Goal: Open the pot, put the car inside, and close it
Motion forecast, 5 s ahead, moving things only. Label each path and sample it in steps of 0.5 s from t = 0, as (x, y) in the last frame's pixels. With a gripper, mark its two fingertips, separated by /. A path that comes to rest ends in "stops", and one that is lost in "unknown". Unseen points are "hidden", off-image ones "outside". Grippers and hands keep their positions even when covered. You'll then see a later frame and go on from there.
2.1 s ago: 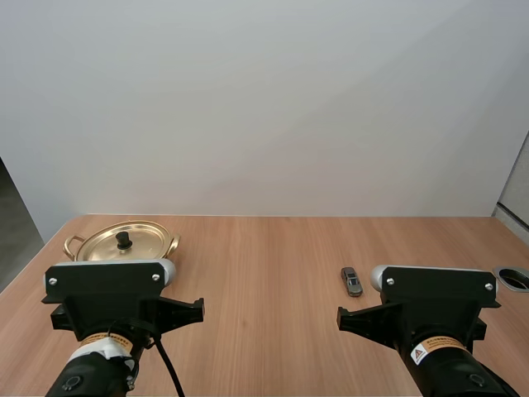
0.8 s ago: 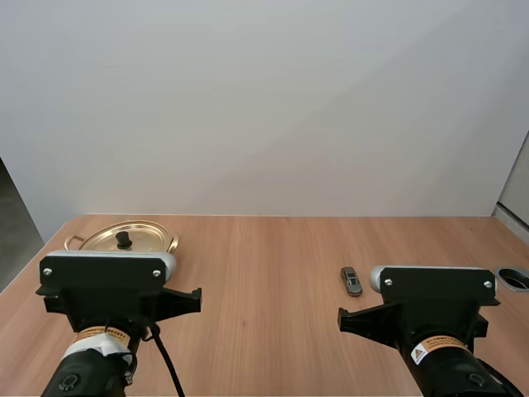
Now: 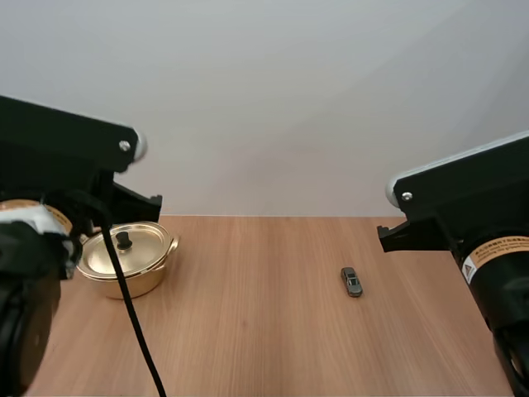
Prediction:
gold pot lid with black knob: (123, 249) (123, 249) (123, 249) (123, 249) (123, 249) (123, 249) (119, 207) (105, 126) (87, 55) stops
robot's left gripper: (83, 160)/(83, 160) (58, 110)/(63, 112) (79, 165)/(123, 179) (96, 199)/(135, 210) (102, 220)/(137, 231) (112, 236)/(133, 243) (101, 214)/(117, 217) (86, 90)/(106, 95) (64, 35)/(89, 44) stops
robot's right gripper: (445, 175)/(445, 175) (417, 224)/(417, 224) (404, 230)/(421, 224) (404, 230)/(421, 225) (404, 230)/(421, 225) (404, 235)/(421, 229) (400, 227)/(401, 227) (358, 216)/(396, 207) (344, 247)/(377, 240) (338, 262)/(367, 255) (339, 273)/(361, 267)

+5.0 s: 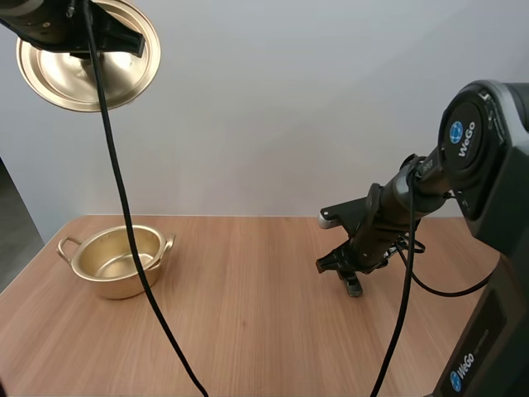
gold pot lid with black knob: (88, 54) (90, 43) (84, 14) (73, 9) (65, 24) (56, 40) (81, 117) (106, 195) (119, 244) (112, 249) (114, 250)
dark grey toy car: (351, 282) (333, 241) (255, 204) (193, 212) (162, 239) (131, 265) hidden hidden hidden hidden hidden
robot's left gripper: (65, 34)/(90, 42) (63, 30)/(89, 38) outside outside outside (19, 17)/(52, 26) (87, 182)/(106, 184) (108, 226)/(125, 227) (108, 238)/(124, 239) (89, 235)/(127, 239) (114, 182)/(157, 186)
robot's right gripper: (339, 273)/(361, 267) (338, 250)/(352, 246) (241, 184)/(255, 177) (129, 211)/(143, 200) (122, 240)/(135, 228) (136, 228)/(139, 226) (245, 202)/(245, 202) (286, 147)/(286, 147) (300, 140)/(300, 140) (316, 130)/(316, 130) (340, 130)/(340, 130)

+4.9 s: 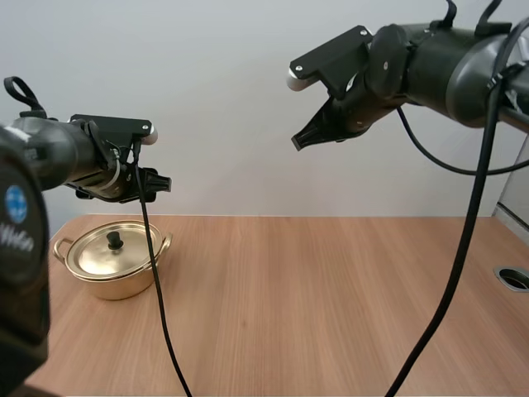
robot's left gripper: (104, 188)/(146, 191) (152, 221)/(196, 226) (161, 269)/(209, 271) (143, 258)/(195, 257) (143, 280)/(193, 280) (141, 275)/(191, 276) (153, 268)/(203, 279) (132, 268)/(178, 292) (120, 276)/(172, 288) (127, 285)/(178, 278) (130, 287)/(181, 279)
robot's right gripper: (328, 128)/(328, 128) (368, 125)/(368, 125) (408, 166)/(408, 166) (405, 259)/(405, 259) (392, 284)/(392, 284) stops

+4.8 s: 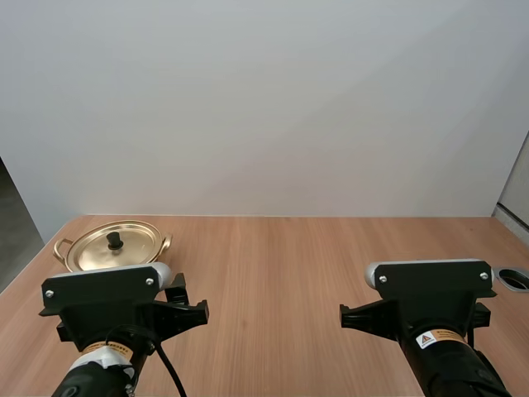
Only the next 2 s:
robot's left gripper: (130, 286)/(180, 279) (153, 283)/(153, 283) stops
robot's right gripper: (392, 282)/(392, 282) (392, 282)/(392, 282) (388, 279)/(388, 279) (360, 291)/(360, 291) (369, 278)/(369, 278)

